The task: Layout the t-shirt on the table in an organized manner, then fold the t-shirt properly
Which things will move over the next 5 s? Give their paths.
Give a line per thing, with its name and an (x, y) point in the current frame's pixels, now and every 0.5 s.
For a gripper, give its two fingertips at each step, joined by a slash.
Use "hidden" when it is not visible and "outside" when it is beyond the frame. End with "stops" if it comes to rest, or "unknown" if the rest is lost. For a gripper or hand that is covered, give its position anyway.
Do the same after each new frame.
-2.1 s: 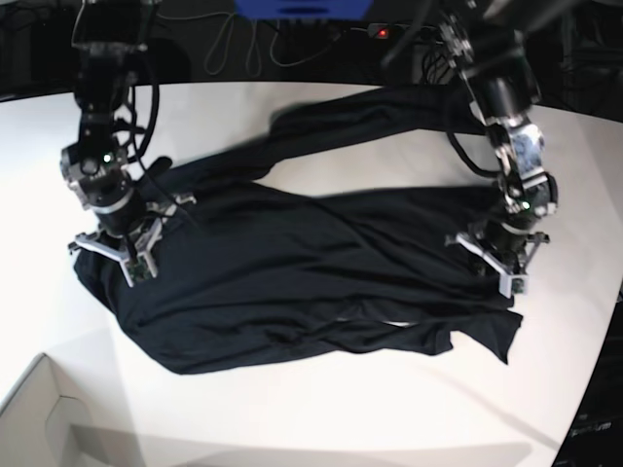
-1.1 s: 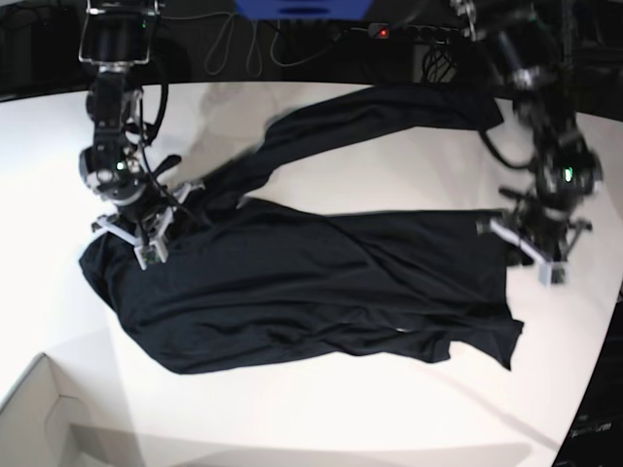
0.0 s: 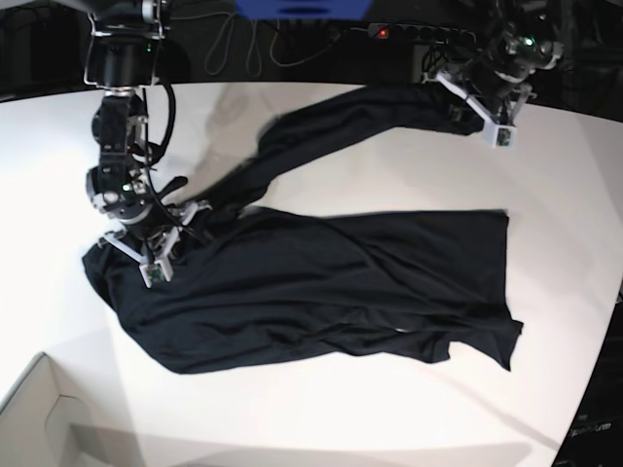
robot's left gripper: (454, 114)/(443, 112) (501, 162)/(491, 162) (539, 196)/(528, 197) (557, 249)/(536, 250) (514, 311)/(492, 315) (495, 298)/(473, 301) (495, 295)/(473, 299) (494, 295)/(473, 298) (487, 289)/(472, 291) (491, 306)/(489, 306) (500, 284)/(499, 284)
robot's right gripper: (174, 248)/(173, 248) (173, 246)/(172, 246) (164, 213)/(163, 213) (162, 210)/(161, 211) (165, 183)/(164, 183) (165, 184)/(164, 184) (165, 190)/(165, 190) (166, 185)/(165, 186) stops

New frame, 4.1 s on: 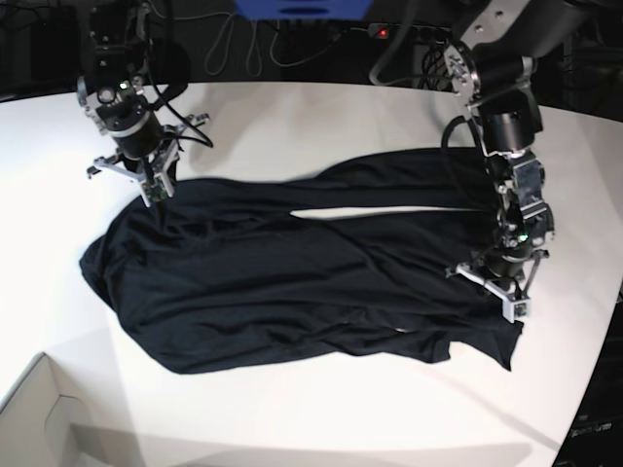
black long-sleeved t-shirt: (304, 263) (306, 262) (308, 261) (311, 260) (313, 257) (310, 255) (305, 249) (310, 243) (321, 238) (330, 235) (329, 235)
robot's left gripper: (483, 289)/(477, 290) (494, 311)/(493, 311) (495, 265)/(494, 265) (530, 202)/(529, 203) (563, 179)/(543, 185) (528, 244)/(510, 251) (503, 286)/(484, 292) (464, 256)/(446, 259) (521, 227)/(503, 231) (549, 268)/(529, 270) (542, 284)/(523, 290)
robot's right gripper: (167, 185)/(166, 186) (167, 185)/(166, 185) (167, 183)/(166, 183) (172, 177)/(171, 177) (165, 208)/(164, 208) (155, 219)/(154, 219) (139, 170)/(138, 170) (101, 182)/(100, 182) (136, 229)/(135, 229) (173, 263)/(172, 263) (200, 287)/(199, 287)

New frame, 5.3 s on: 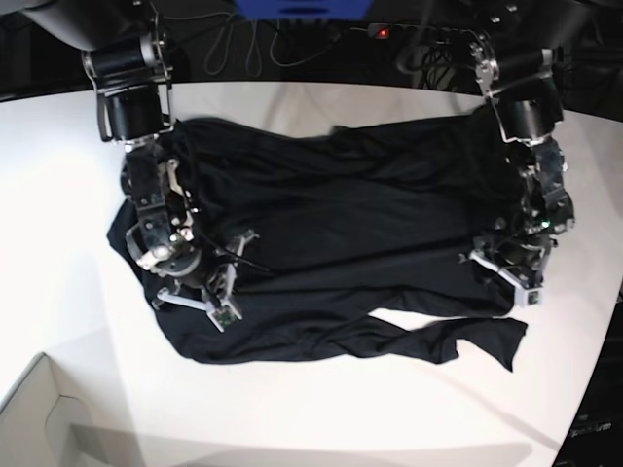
black long-sleeved t-shirt: (325, 235) (314, 233) (310, 232) (310, 232) (310, 232) (315, 234) (322, 237) (323, 237) (327, 237) (343, 233) (323, 241)
robot's left gripper: (493, 271)/(473, 273) (436, 238)/(414, 233) (492, 267)/(467, 265) (500, 237)/(479, 240) (472, 242)/(451, 243) (466, 257)/(465, 257) (515, 333)/(513, 333) (536, 300)/(506, 301) (501, 249)/(475, 250) (532, 225)/(506, 226) (535, 242)/(507, 243)
robot's right gripper: (227, 294)/(226, 294) (212, 299)/(211, 300) (215, 297)/(215, 297) (217, 286)/(216, 286) (216, 277)/(215, 277) (210, 270)/(210, 270) (209, 265)/(208, 265) (200, 265)/(199, 265) (195, 299)/(194, 299) (203, 316)/(202, 316) (131, 324)/(130, 324)

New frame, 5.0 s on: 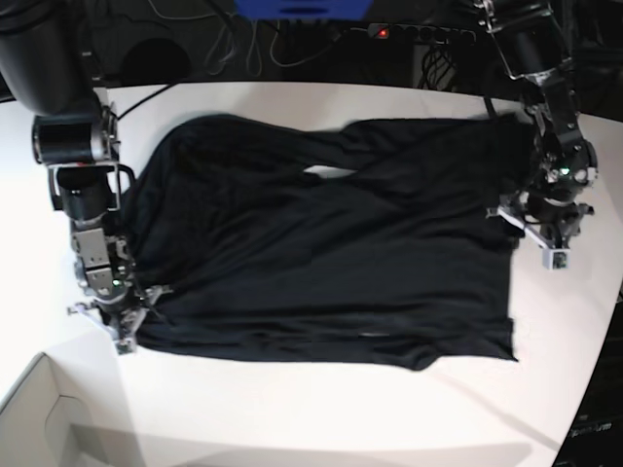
black long-sleeved t-shirt: (323, 241) (306, 246) (300, 250) (301, 253) (302, 256) (296, 260) stops
robot's left gripper: (535, 242)/(507, 243) (494, 268)/(464, 266) (476, 270)/(450, 268) (504, 280)/(478, 279) (502, 261)/(475, 257) (493, 279)/(467, 279) (510, 274)/(481, 271) (527, 246)/(499, 248) (509, 226)/(482, 228) (504, 229)/(503, 229) (500, 178)/(499, 178)
robot's right gripper: (131, 324)/(130, 324) (115, 346)/(115, 347) (138, 267)/(137, 267) (156, 203)/(155, 203) (141, 188)/(140, 188) (102, 184)/(101, 185) (108, 193)/(107, 193) (126, 185)/(125, 186) (129, 184)/(128, 184) stops

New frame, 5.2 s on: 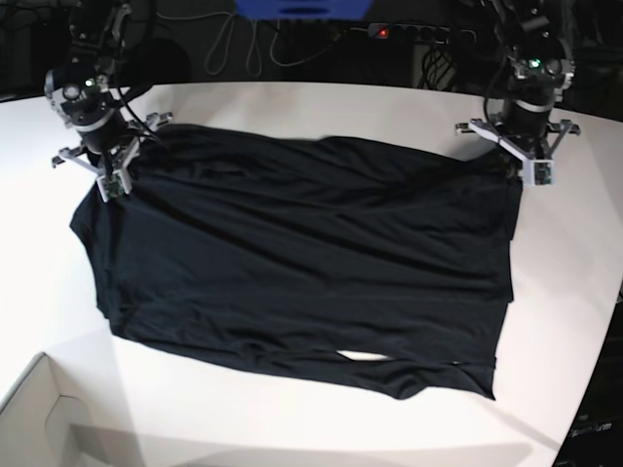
black long-sleeved t-shirt: (298, 258) (304, 253) (304, 253) (299, 240) (303, 236) stops
robot's left gripper: (503, 172)/(502, 172) (532, 165)/(531, 165) (551, 162)/(551, 162) (551, 184)/(550, 184) (548, 189)/(547, 189) (558, 169)/(549, 170) (597, 188)/(576, 190) (583, 175)/(561, 177) (580, 173)/(559, 175) (568, 174)/(546, 176) (506, 255)/(486, 254)
robot's right gripper: (129, 177)/(128, 177) (129, 170)/(128, 170) (124, 174)/(124, 174) (98, 143)/(97, 143) (79, 156)/(78, 156) (84, 165)/(84, 166) (98, 280)/(97, 280) (152, 313)/(151, 313) (141, 321)/(140, 321) (114, 360)/(113, 360) (145, 281)/(144, 281)

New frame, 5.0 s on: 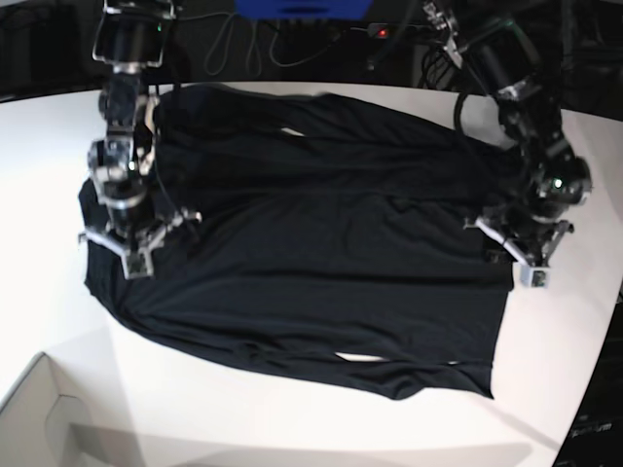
robot's left gripper: (506, 255)/(486, 254) (500, 268)/(482, 269) (494, 304)/(477, 305) (545, 313)/(523, 311) (533, 163)/(511, 162) (497, 148)/(476, 148) (477, 159)/(457, 160) (465, 163)/(464, 163) (477, 137)/(475, 137) (473, 111)/(471, 111) (544, 111)/(517, 114)
robot's right gripper: (145, 281)/(144, 281) (137, 203)/(136, 203) (139, 166)/(138, 166) (129, 166)/(128, 167) (160, 140)/(159, 140) (168, 131)/(161, 133) (166, 126)/(160, 127) (159, 124)/(152, 125) stops

